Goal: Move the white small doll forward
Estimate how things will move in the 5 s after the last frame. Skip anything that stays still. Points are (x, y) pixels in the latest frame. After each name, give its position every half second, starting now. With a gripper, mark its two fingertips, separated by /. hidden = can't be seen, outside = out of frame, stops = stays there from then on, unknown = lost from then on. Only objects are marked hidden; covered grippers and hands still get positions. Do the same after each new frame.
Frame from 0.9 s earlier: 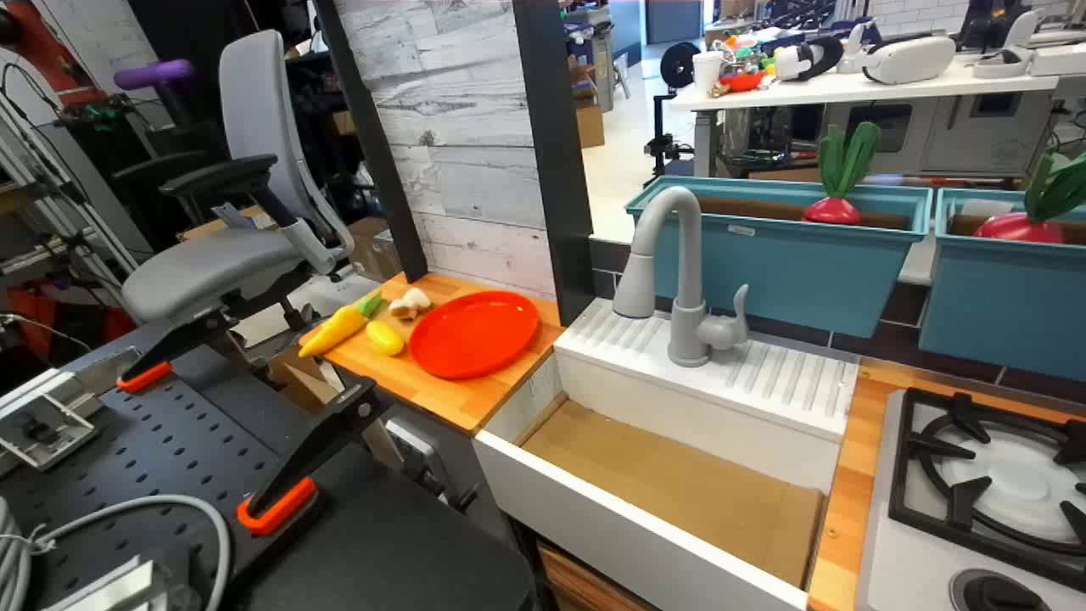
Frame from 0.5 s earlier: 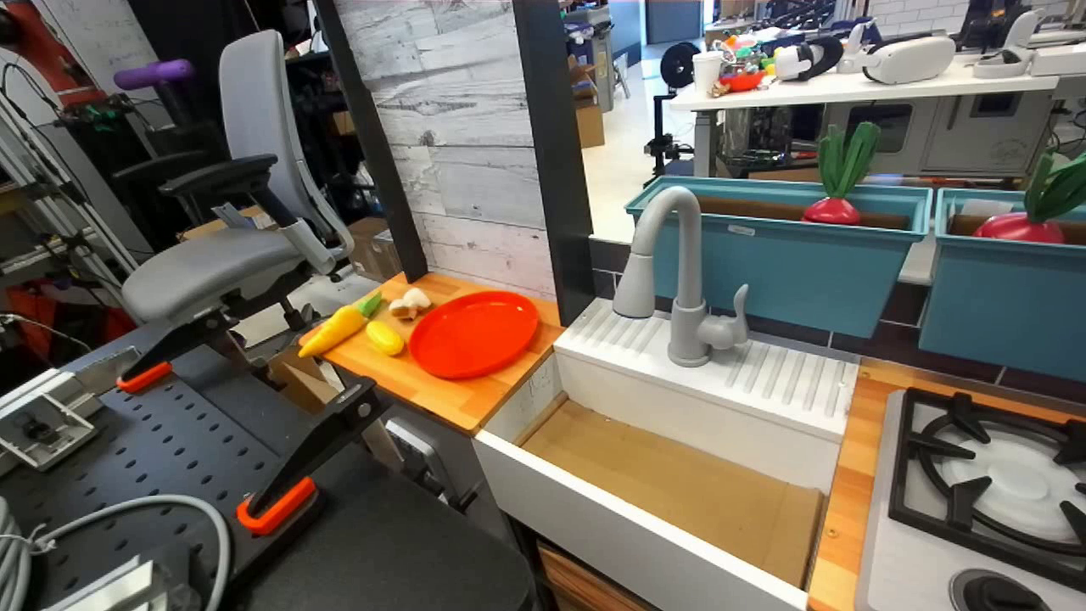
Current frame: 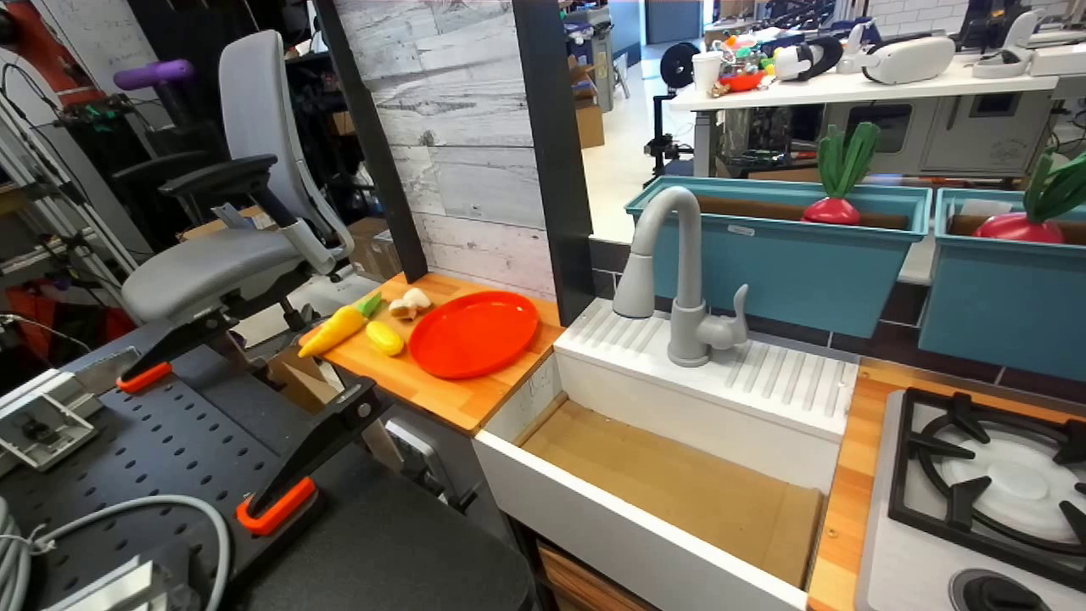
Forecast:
small white plush doll: (409, 304) (409, 304) (409, 304) (409, 304) (409, 304) (407, 304) (402, 302) (376, 290) (342, 293) (340, 315) (338, 337)
gripper: (224, 7)/(192, 11) (281, 132)/(249, 129) (340, 217)/(315, 203) (378, 265)/(358, 245) (395, 296)/(377, 275) (416, 309)/(399, 288) (419, 302)/(411, 294) (393, 282)/(391, 280) (357, 284)/(355, 282) (344, 314)/(342, 312) (353, 337)/(350, 335)

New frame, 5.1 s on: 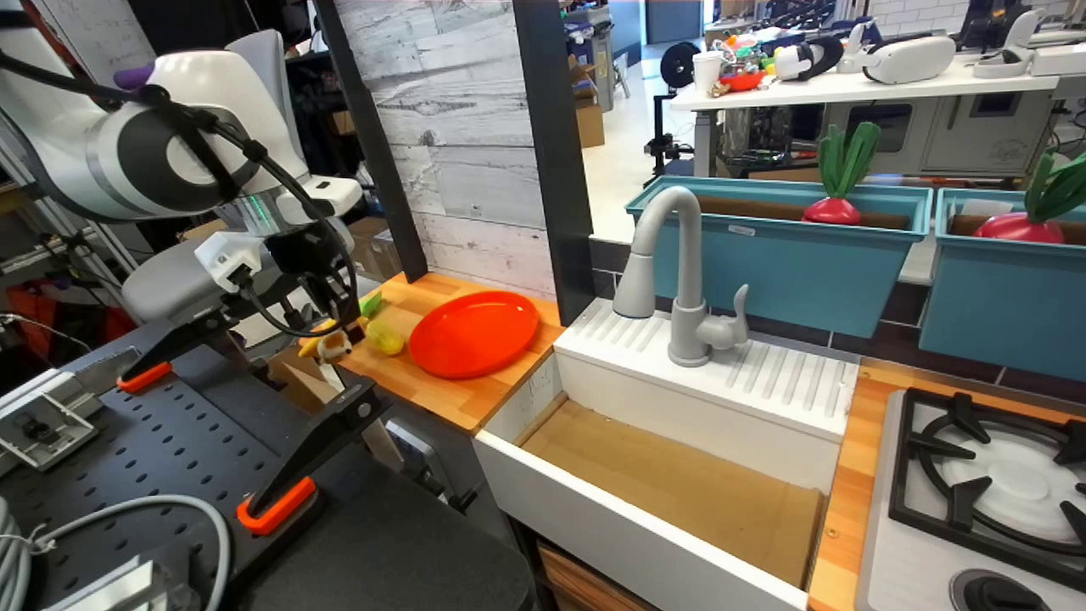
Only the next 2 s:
small white plush doll: (338, 343) (351, 341) (365, 340) stops
gripper: (357, 339)/(354, 337) (372, 341)/(370, 339) (383, 335)/(371, 327) (390, 306)/(364, 290) (370, 260)/(342, 244)

